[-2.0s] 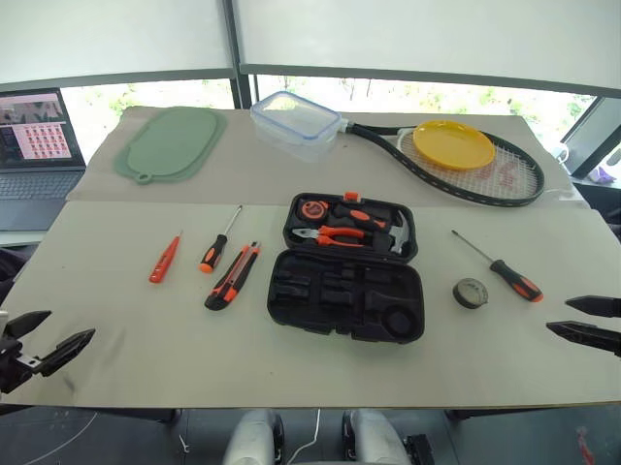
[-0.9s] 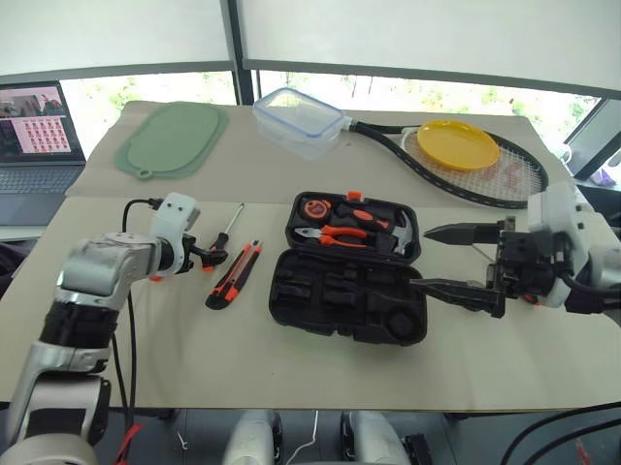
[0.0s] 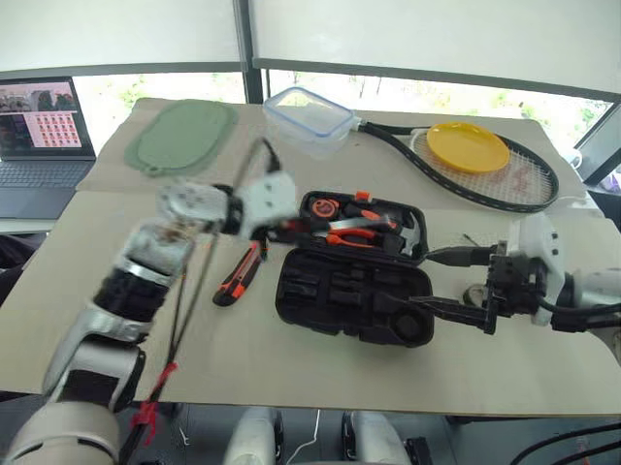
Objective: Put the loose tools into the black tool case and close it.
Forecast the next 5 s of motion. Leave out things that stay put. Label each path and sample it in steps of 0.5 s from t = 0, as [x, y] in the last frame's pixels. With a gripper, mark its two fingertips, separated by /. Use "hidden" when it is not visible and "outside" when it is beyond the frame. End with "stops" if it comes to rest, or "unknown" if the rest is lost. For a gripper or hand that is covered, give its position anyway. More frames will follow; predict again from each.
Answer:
small orange-capped screwdriver: [332, 226] [327, 247] [331, 264] [332, 264] [332, 264] [339, 264] [339, 264] [339, 264] [333, 263] stops
left gripper: [325, 223]/[327, 231] [318, 242]/[316, 251] [320, 259]/[317, 267] [321, 259]/[318, 268] [322, 260]/[319, 268] [329, 261]/[326, 268] [331, 258]/[328, 265] [333, 256]/[330, 263] [317, 213]/[314, 241] [310, 233]/[309, 283] [309, 236]/[312, 288]
right gripper: [424, 256]/[408, 299] [440, 255]/[418, 296] [442, 264]/[419, 303] [445, 266]/[421, 305] [448, 269]/[424, 307] [453, 273]/[429, 310] [458, 272]/[433, 309] [462, 271]/[437, 308] [536, 287]/[498, 310] [557, 281]/[523, 301] [535, 285]/[519, 295]

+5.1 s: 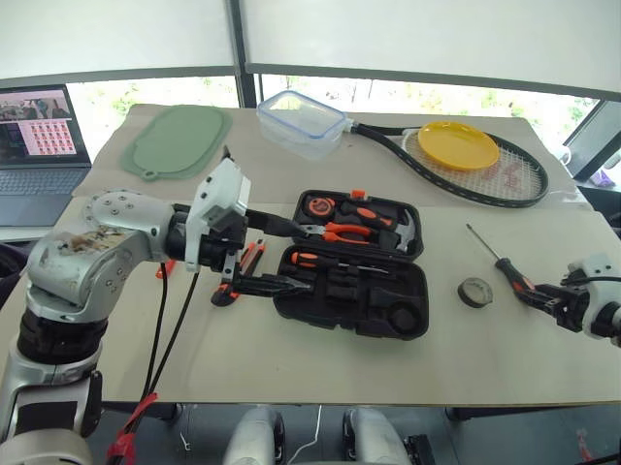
large black and orange screwdriver: [507, 268] [446, 227] [361, 279] [382, 281] [374, 282] [370, 281] [376, 284] stops
left gripper: [309, 234]/[312, 287] [289, 245]/[291, 297] [278, 259]/[277, 310] [279, 253]/[278, 306] [282, 246]/[283, 298] [279, 243]/[281, 294] [279, 241]/[281, 292] [176, 266]/[199, 299] [129, 267]/[155, 281] [176, 241]/[184, 245] [185, 237]/[192, 241]
right gripper: [529, 287]/[517, 294] [468, 239]/[459, 253] [391, 273]/[391, 290] [411, 276]/[412, 294] [399, 265]/[402, 297] [365, 270]/[365, 277] [362, 274]/[363, 281] [366, 252]/[366, 282] [364, 238]/[361, 287] [354, 244]/[348, 295] [356, 249]/[347, 300]

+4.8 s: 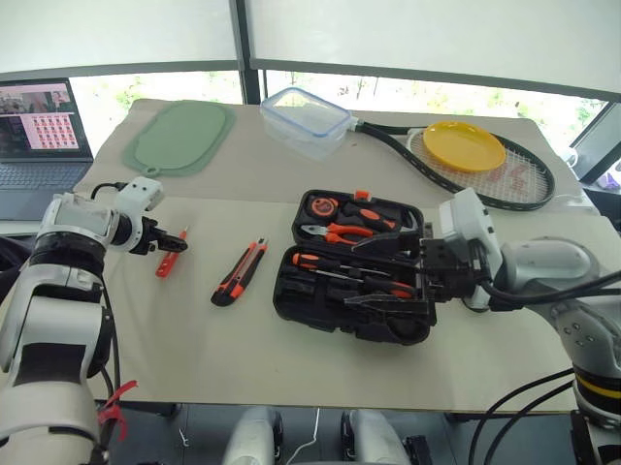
orange voltage tester pen: [172, 256] [183, 241] [254, 258] [324, 275] [322, 280] stops
left gripper: [179, 243]/[187, 247] [194, 229]/[200, 232] [262, 250]/[263, 256] [331, 271]/[327, 280] [335, 277]/[331, 286] [337, 278]/[333, 287] [342, 267]/[338, 280] [325, 261]/[323, 267] [321, 274]/[319, 279] [323, 275]/[321, 280] [328, 275]/[326, 280]
right gripper: [351, 248]/[343, 300] [363, 251]/[353, 299] [374, 256]/[359, 303] [384, 262]/[365, 306] [386, 258]/[366, 302] [384, 252]/[364, 296] [382, 251]/[363, 294] [385, 253]/[364, 295] stops

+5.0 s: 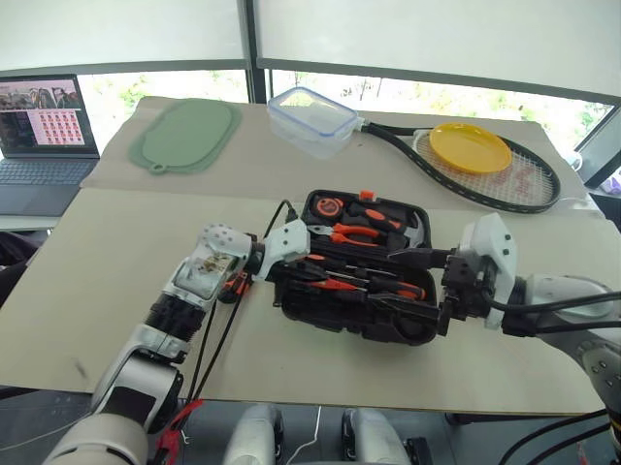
orange and black utility knife: [239, 274] [239, 274] [239, 274] [239, 274] [242, 271] [249, 243] [285, 224] [312, 274] [331, 307] stops
left gripper: [328, 275]/[326, 280] [329, 276]/[327, 281] [237, 243]/[251, 264] [192, 249]/[218, 271] [219, 263]/[243, 284] [236, 243]/[252, 261] [269, 222]/[275, 245] [300, 266]/[295, 290] [323, 293]/[309, 317] [318, 288]/[315, 293] [302, 291]/[298, 296]
right gripper: [387, 256]/[367, 296] [387, 257]/[367, 296] [378, 254]/[363, 296] [367, 261]/[360, 307] [363, 268]/[358, 315] [369, 266]/[360, 312] [378, 270]/[365, 316] [384, 273]/[370, 318] [388, 276]/[373, 319] [389, 280]/[373, 324] [390, 283]/[373, 326]

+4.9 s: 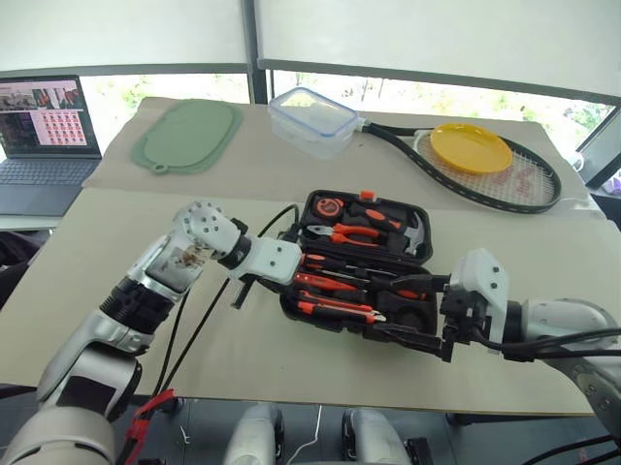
left gripper: [301, 291]/[297, 295] [307, 294]/[303, 298] [331, 307]/[326, 311] [334, 306]/[329, 310] [337, 307]/[332, 311] [336, 309]/[331, 313] [335, 312]/[330, 316] [338, 312]/[333, 316] [299, 270]/[295, 294] [268, 250]/[265, 295] [267, 254]/[266, 304]
right gripper: [390, 283]/[373, 326] [392, 281]/[376, 324] [393, 280]/[376, 323] [398, 283]/[379, 324] [399, 283]/[379, 323] [399, 285]/[379, 324] [400, 287]/[379, 325] [400, 287]/[379, 325] [493, 305]/[469, 342] [538, 303]/[513, 336] [510, 294]/[487, 318]

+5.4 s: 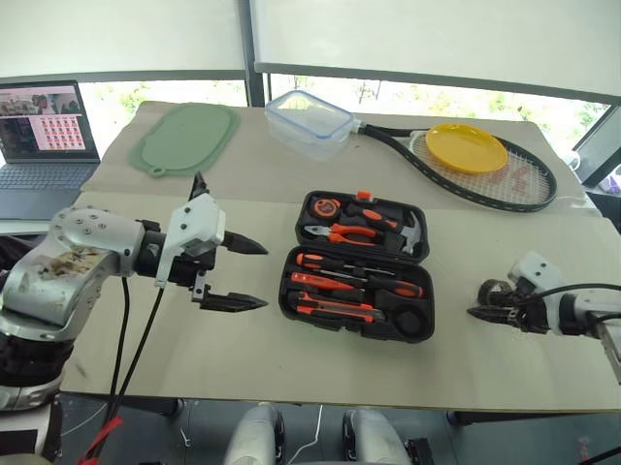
black tool case: [356, 267] [356, 267] [356, 267] [357, 268] [358, 268] [360, 268] [358, 286] [356, 300] [354, 308] [349, 279] [346, 262]
small orange-capped screwdriver: [332, 263] [332, 263] [332, 263] [333, 263] [334, 265] [336, 266] [332, 286] [329, 299] [327, 307] [323, 288] [320, 277]
large black and orange screwdriver: [376, 284] [376, 284] [376, 284] [377, 284] [379, 284] [380, 285] [381, 304] [380, 318] [378, 326] [372, 305] [368, 292]
orange voltage tester pen: [323, 282] [323, 282] [323, 282] [323, 282] [324, 284] [324, 285] [321, 307] [318, 322] [315, 330] [312, 309] [310, 296]
orange and black utility knife: [336, 309] [336, 309] [336, 309] [336, 309] [336, 310] [336, 311] [334, 336] [332, 352] [330, 361] [326, 338] [323, 325]
black tape roll: [495, 295] [459, 302] [415, 312] [413, 322] [413, 323] [413, 324] [416, 344] [417, 360] [415, 369] [407, 343] [403, 327]
left gripper: [269, 252]/[269, 303] [272, 253]/[271, 304] [276, 259]/[274, 311] [277, 261]/[275, 305] [281, 268]/[280, 293] [285, 276]/[284, 282] [288, 274]/[291, 281] [294, 256]/[302, 265] [296, 256]/[305, 260] [286, 236]/[291, 241] [280, 224]/[283, 230]
right gripper: [488, 294]/[467, 310] [453, 304]/[442, 313] [408, 310]/[403, 330] [408, 305]/[410, 329] [421, 294]/[422, 309] [434, 284]/[435, 290] [430, 280]/[424, 288] [427, 266]/[411, 277] [415, 268]/[407, 275] [415, 248]/[410, 254] [415, 235]/[412, 241]

